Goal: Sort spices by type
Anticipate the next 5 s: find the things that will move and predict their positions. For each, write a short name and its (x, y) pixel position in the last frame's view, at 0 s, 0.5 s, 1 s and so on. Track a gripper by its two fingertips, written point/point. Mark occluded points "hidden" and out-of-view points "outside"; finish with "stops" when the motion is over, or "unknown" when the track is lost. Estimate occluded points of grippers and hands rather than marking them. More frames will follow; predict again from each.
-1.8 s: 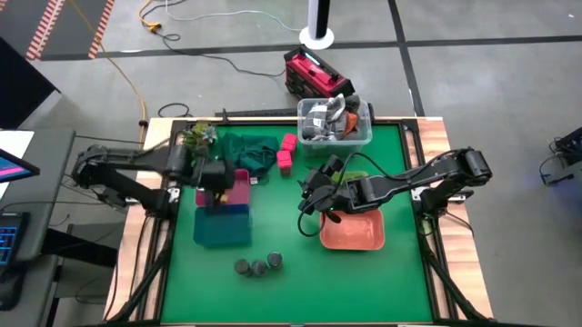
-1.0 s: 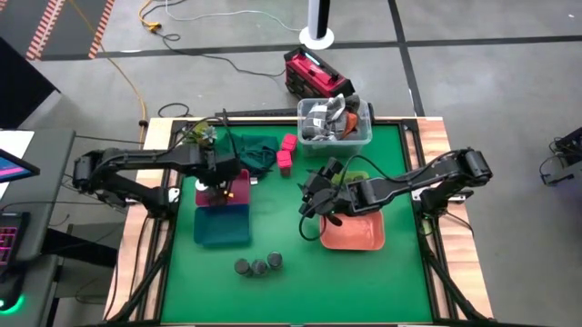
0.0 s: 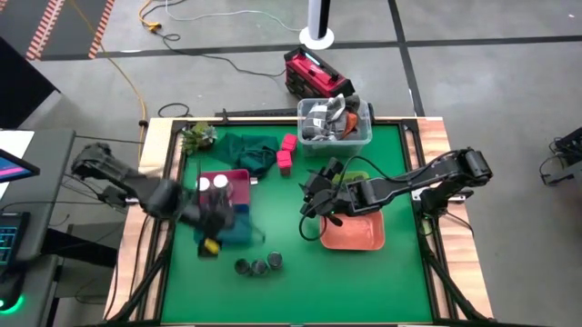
black-capped spice jar: (242, 267) hidden hidden hidden hidden hidden hidden hidden hidden (201, 228) (201, 228)
robot's left gripper: (235, 221)/(232, 242) (238, 257)/(235, 278) (249, 258)/(244, 279) (246, 261)/(243, 278) (236, 258)/(234, 271) (202, 214)/(205, 227) (203, 214)/(206, 225) (206, 216)/(210, 231) (238, 239)/(239, 255) (252, 256)/(252, 274) (261, 256)/(263, 275)

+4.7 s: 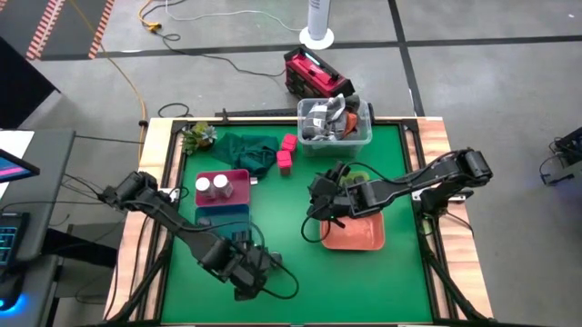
robot's left gripper: (255, 256)/(256, 275) (262, 257)/(263, 275) (261, 259)/(261, 277) (258, 264)/(258, 276) (241, 254)/(242, 266) (214, 213)/(218, 224) (214, 218)/(218, 230) (219, 212)/(223, 227) (252, 234)/(252, 251) (272, 255)/(269, 273) (279, 249)/(275, 272)
robot's right gripper: (308, 186)/(316, 173) (308, 186)/(316, 172) (307, 186)/(316, 172) (307, 186)/(316, 172) (307, 186)/(316, 172) (304, 186)/(313, 172) (304, 186)/(313, 172) (304, 186)/(312, 172) (309, 188)/(317, 174) (332, 187)/(343, 174) (329, 188)/(340, 175)

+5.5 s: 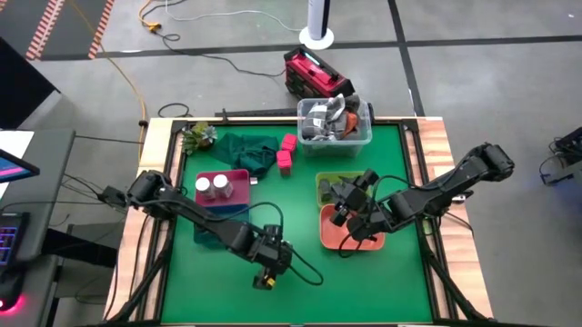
robot's left gripper: (282, 252)/(278, 274) (280, 254)/(277, 267) (267, 235)/(266, 248) (234, 207)/(236, 219) (235, 215)/(237, 227) (238, 209)/(241, 227) (259, 183)/(262, 201) (277, 156)/(284, 171) (281, 148)/(292, 160) (275, 146)/(289, 154) (281, 150)/(295, 158)

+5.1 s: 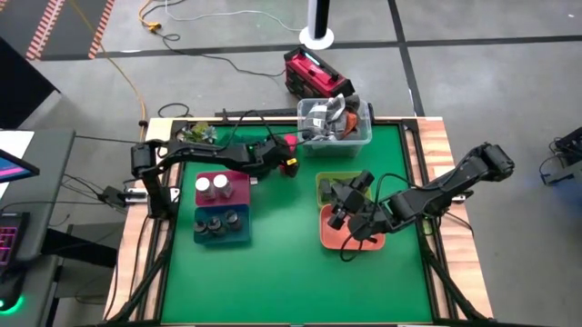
red spice tin: (285, 163) (284, 163) (278, 169) (272, 175) (271, 175) (271, 175) (271, 175) (274, 179) (291, 200) (309, 221) (314, 226)
robot's left gripper: (280, 151)/(294, 159) (278, 155)/(292, 163) (276, 160)/(287, 171) (273, 164)/(281, 179) (268, 158)/(280, 170) (271, 159)/(283, 170) (271, 168)/(281, 179) (272, 171)/(278, 180) (279, 191)/(279, 203) (307, 219)/(304, 233) (328, 209)/(325, 223)
robot's right gripper: (324, 192)/(334, 178) (324, 192)/(334, 178) (324, 192)/(334, 178) (324, 194)/(334, 180) (324, 195)/(334, 181) (324, 195)/(334, 181) (324, 195)/(334, 181) (325, 197)/(334, 182) (330, 215)/(337, 199) (343, 213)/(350, 198) (355, 212)/(365, 197)

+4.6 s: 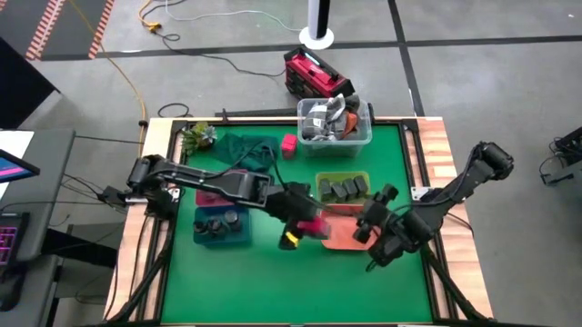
red spice tin: (313, 225) (315, 226) (317, 226) (314, 226) (311, 225) (307, 223) (309, 224) (320, 224) (333, 221) stops
robot's left gripper: (317, 219)/(313, 234) (328, 209)/(325, 223) (324, 220)/(318, 234) (318, 218)/(312, 233) (314, 216)/(308, 231) (311, 217)/(305, 231) (312, 216)/(305, 232) (309, 202)/(302, 224) (295, 217)/(290, 239) (278, 216)/(280, 240) (273, 219)/(275, 243)
robot's right gripper: (348, 209)/(357, 194) (356, 211)/(366, 197) (340, 234)/(346, 217) (326, 239)/(333, 219) (315, 237)/(324, 216) (307, 231)/(315, 211) (307, 229)/(312, 216) (314, 230)/(319, 216) (338, 228)/(346, 216) (332, 225)/(341, 217) (333, 231)/(342, 221)

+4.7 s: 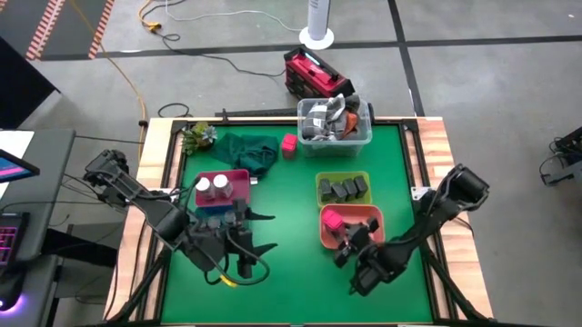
robot's left gripper: (275, 219)/(277, 243) (273, 219)/(275, 243) (273, 219)/(274, 243) (298, 220)/(295, 243) (326, 211)/(318, 230) (331, 207)/(323, 225) (335, 212)/(327, 229) (335, 209)/(325, 233) (337, 213)/(326, 238) (341, 215)/(332, 237) (339, 222)/(333, 234)

